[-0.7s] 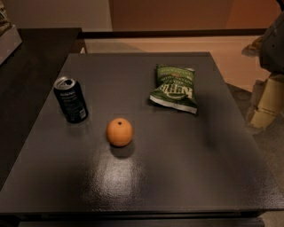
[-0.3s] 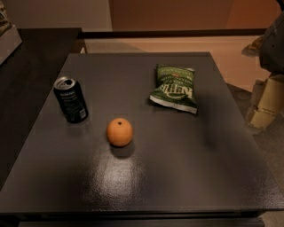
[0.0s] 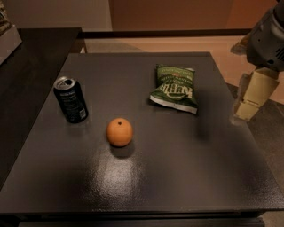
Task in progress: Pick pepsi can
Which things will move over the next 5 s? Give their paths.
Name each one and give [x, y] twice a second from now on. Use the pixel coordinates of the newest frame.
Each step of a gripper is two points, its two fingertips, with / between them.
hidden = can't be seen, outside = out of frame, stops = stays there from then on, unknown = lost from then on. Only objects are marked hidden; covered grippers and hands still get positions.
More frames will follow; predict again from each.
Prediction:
dark blue pepsi can: [71, 100] [71, 100] [71, 100] [71, 100] [71, 100] [71, 100] [71, 100] [71, 100] [71, 100] [74, 91] [76, 75]
robot gripper: [236, 122]/[233, 51] [201, 113]/[204, 46] [167, 108]/[173, 44] [133, 107]/[142, 44] [105, 112]/[117, 52] [83, 117]/[95, 59] [67, 120]/[80, 64] [61, 117]/[72, 71] [62, 106]/[68, 84] [65, 95]/[71, 75] [68, 80]/[73, 58]

